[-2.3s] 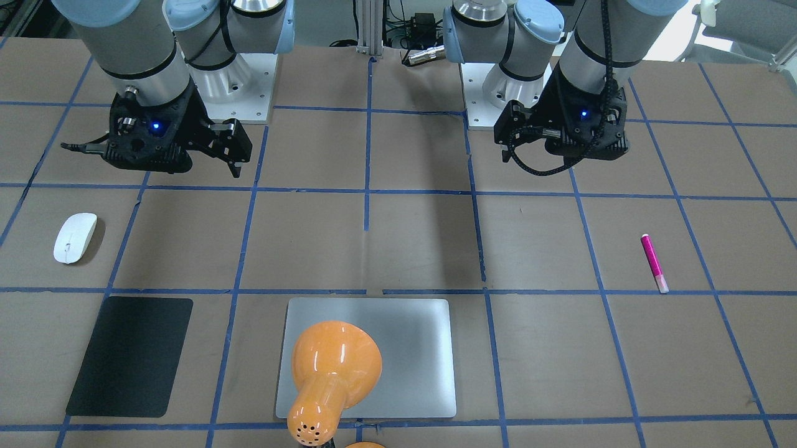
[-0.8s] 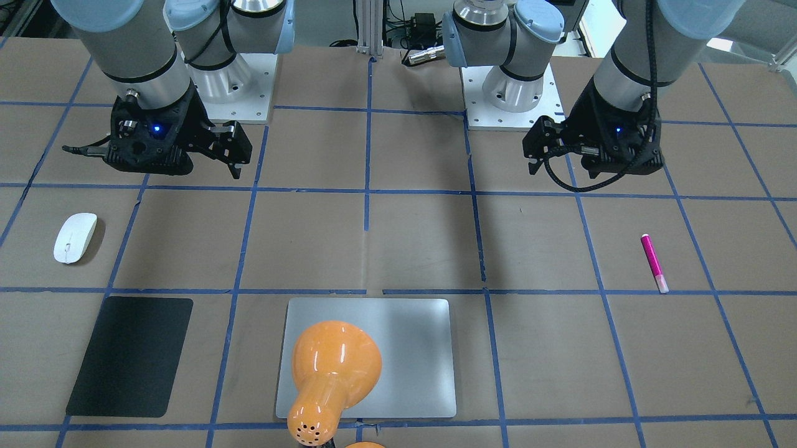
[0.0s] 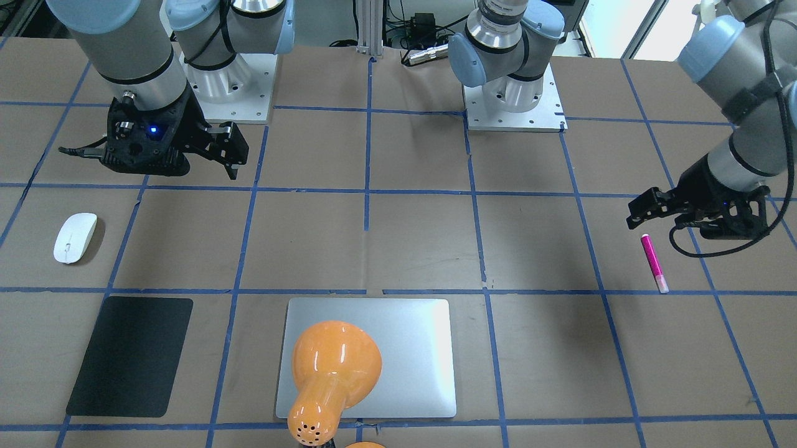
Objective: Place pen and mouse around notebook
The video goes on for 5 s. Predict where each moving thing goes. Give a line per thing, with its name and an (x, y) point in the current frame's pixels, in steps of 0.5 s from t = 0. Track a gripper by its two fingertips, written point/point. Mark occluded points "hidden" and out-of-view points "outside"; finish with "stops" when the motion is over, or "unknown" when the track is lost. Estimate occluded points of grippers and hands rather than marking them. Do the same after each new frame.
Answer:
pink pen: (654, 263) (654, 263) (654, 263) (654, 263) (654, 263) (654, 263) (653, 265) (652, 270) (652, 275) (599, 274) (527, 271)
robot's left gripper: (672, 225)/(628, 225) (691, 243)/(649, 244) (692, 255)/(653, 257) (676, 260)/(639, 262) (666, 264)/(641, 265) (663, 265)/(642, 266) (657, 265)/(647, 265) (658, 263)/(652, 263) (657, 271)/(651, 272) (625, 291)/(618, 293) (549, 290)/(543, 294)
robot's right gripper: (233, 174)/(175, 172) (226, 176)/(167, 173) (181, 200)/(124, 193) (125, 226)/(73, 220) (108, 237)/(58, 233) (104, 241)/(56, 238) (97, 237)/(50, 236) (98, 236)/(51, 237) (102, 231)/(56, 233) stops

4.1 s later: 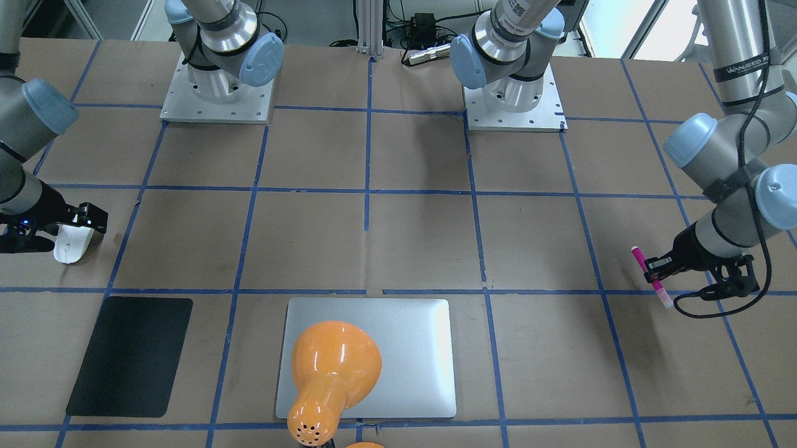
white computer mouse: (75, 238) (75, 238) (76, 238) (77, 249) (80, 281) (87, 310) (109, 323) (130, 336) stops
pink pen: (651, 276) (580, 273) (508, 270) (447, 266) (405, 260) (372, 255) (371, 255) stops
robot's left gripper: (653, 277)/(647, 278) (608, 293)/(601, 296) (524, 285)/(518, 289) (444, 260)/(439, 266) (397, 247)/(394, 254) (374, 254)/(372, 260) (372, 254)/(370, 261) (373, 253)/(371, 259) (371, 253)/(369, 260) (368, 252)/(366, 260) (386, 242)/(365, 274)
robot's right gripper: (104, 230)/(59, 232) (104, 231)/(59, 233) (103, 233)/(61, 235) (95, 235)/(66, 236) (70, 255)/(36, 256) (120, 306)/(86, 308) (144, 326)/(111, 327) (154, 329)/(118, 330) (143, 341)/(91, 343) (160, 301)/(101, 303) (193, 177)/(132, 178)

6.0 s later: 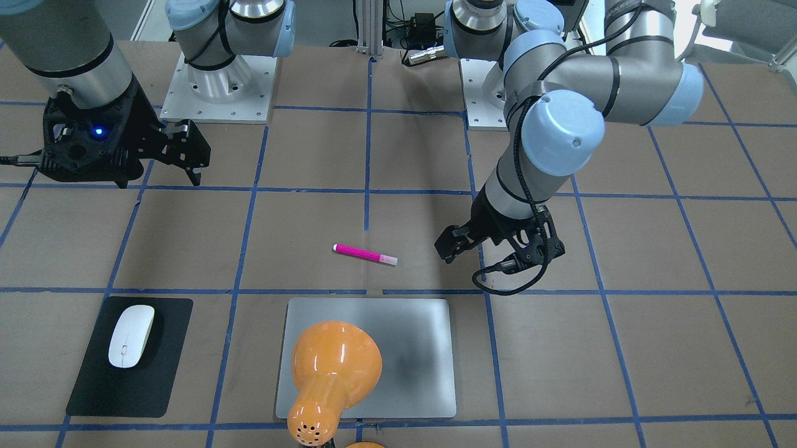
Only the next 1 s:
robot's left gripper: (490, 242)/(446, 258) (542, 215)/(489, 221) (567, 196)/(510, 197)
robot's right gripper: (197, 180)/(131, 183) (206, 180)/(141, 181) (215, 181)/(151, 178)

